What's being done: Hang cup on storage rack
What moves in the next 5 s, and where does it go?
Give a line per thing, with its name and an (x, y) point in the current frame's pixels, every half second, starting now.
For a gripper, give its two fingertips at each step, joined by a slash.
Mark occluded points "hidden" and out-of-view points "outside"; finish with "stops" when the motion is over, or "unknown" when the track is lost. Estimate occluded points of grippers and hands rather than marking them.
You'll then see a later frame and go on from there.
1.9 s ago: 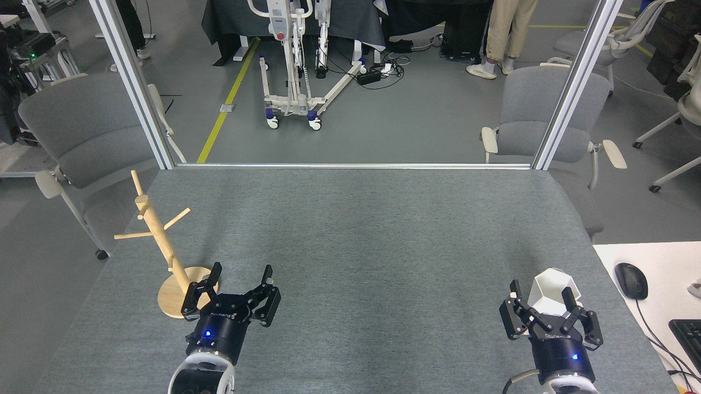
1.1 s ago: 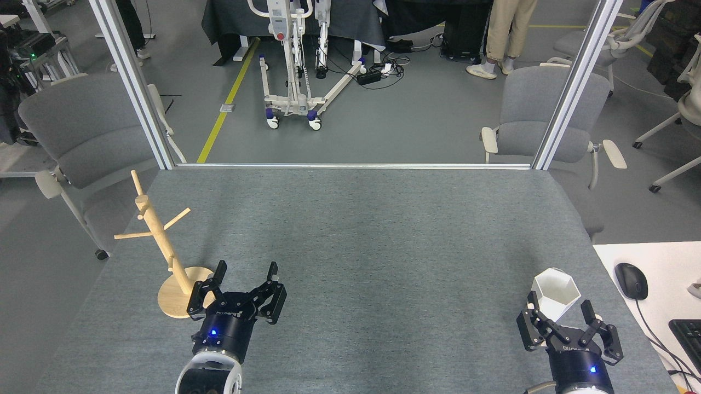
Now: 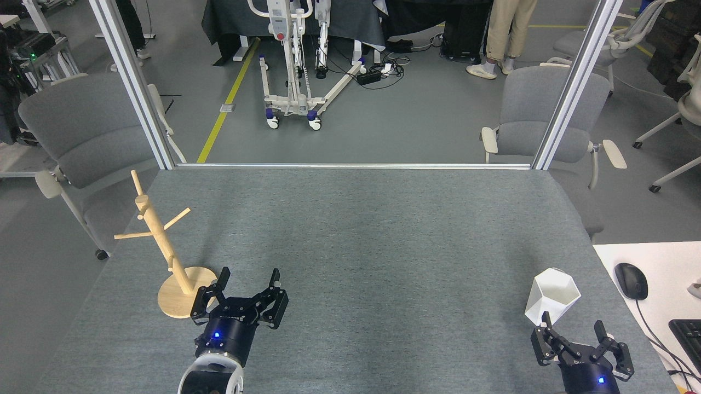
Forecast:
robot's right gripper: (598, 324)/(549, 316) (590, 316)/(542, 310) (583, 311)/(536, 305) (583, 299)/(537, 294) (584, 299)/(537, 293) (581, 298)/(536, 293) (583, 293)/(538, 288) (581, 288)/(537, 284) (576, 283)/(532, 279) (574, 281)/(532, 276) (552, 275)/(550, 275)

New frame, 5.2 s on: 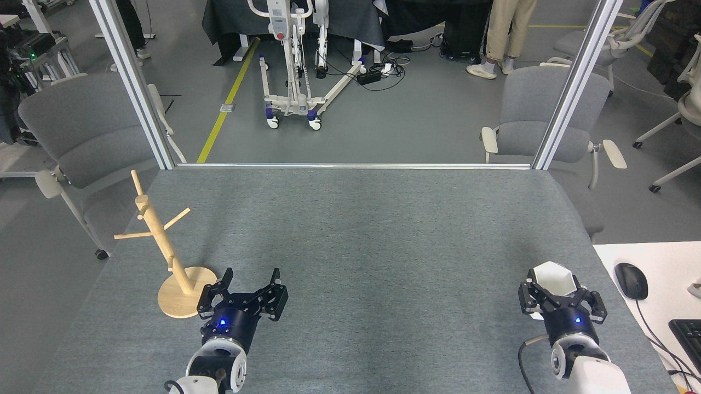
white faceted cup: (550, 290) (565, 265) (586, 216) (542, 203) (494, 207) (468, 212) (445, 219) (428, 223) (411, 228) stops
robot's left gripper: (234, 269)/(277, 269) (237, 262)/(280, 264) (275, 269)/(317, 283) (360, 266)/(400, 304) (422, 248)/(456, 290) (413, 230)/(446, 268) (418, 227)/(449, 266) (417, 221)/(448, 260) (398, 213)/(429, 248) (415, 233)/(418, 236) (415, 239)/(415, 239)
robot's right gripper: (552, 274)/(552, 274) (569, 246)/(569, 246) (597, 189)/(597, 189) (545, 180)/(545, 180) (493, 186)/(493, 186) (479, 190)/(479, 190) (445, 197)/(445, 197) (431, 201)/(431, 201) (417, 207)/(417, 207) (415, 213)/(415, 213) (416, 218)/(416, 218)

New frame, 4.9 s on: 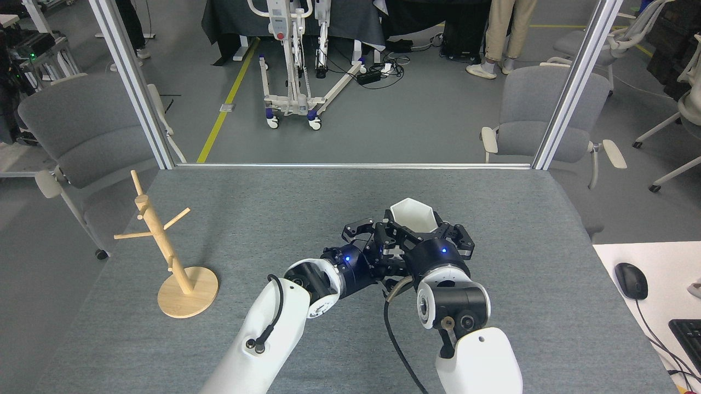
white faceted cup: (409, 232) (409, 233) (409, 231) (408, 230) (399, 239) (335, 261) (209, 272) (80, 288) (77, 282) (108, 258) (122, 255)
robot's left gripper: (415, 238)/(415, 238) (415, 239)/(415, 239) (413, 239)/(413, 239) (412, 238)/(412, 238) (411, 248)/(411, 248) (342, 264)/(342, 264) (225, 265)/(225, 265) (91, 296)/(91, 296) (102, 280)/(102, 280) (132, 255)/(132, 255) (142, 255)/(142, 255)
robot's right gripper: (415, 217)/(415, 217) (426, 220)/(406, 219) (443, 227)/(396, 226) (444, 215)/(396, 213) (457, 184)/(410, 173) (584, 217)/(537, 200) (617, 281)/(564, 273) (616, 280)/(564, 272) (613, 283)/(561, 275) (610, 282)/(559, 274) (606, 275)/(555, 267)

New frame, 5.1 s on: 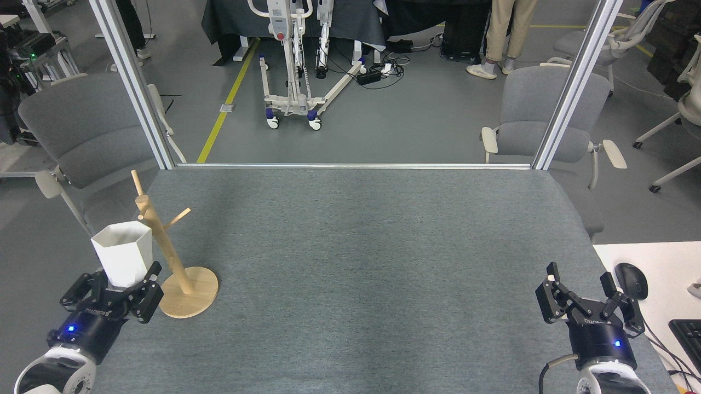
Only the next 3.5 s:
white faceted cup: (124, 255) (138, 260) (144, 263) (147, 267) (150, 264) (142, 267) stops
robot's left gripper: (145, 256)/(145, 256) (134, 263)/(170, 269) (136, 266)/(177, 273) (150, 279)/(188, 283) (178, 285)/(214, 291) (249, 283)/(285, 290) (281, 221)/(323, 229) (269, 244)/(315, 251)
robot's right gripper: (605, 276)/(555, 267) (603, 277)/(553, 269) (600, 277)/(551, 270) (598, 277)/(548, 270) (593, 282)/(544, 276) (572, 271)/(525, 268) (568, 258)/(521, 254) (562, 250)/(516, 245)

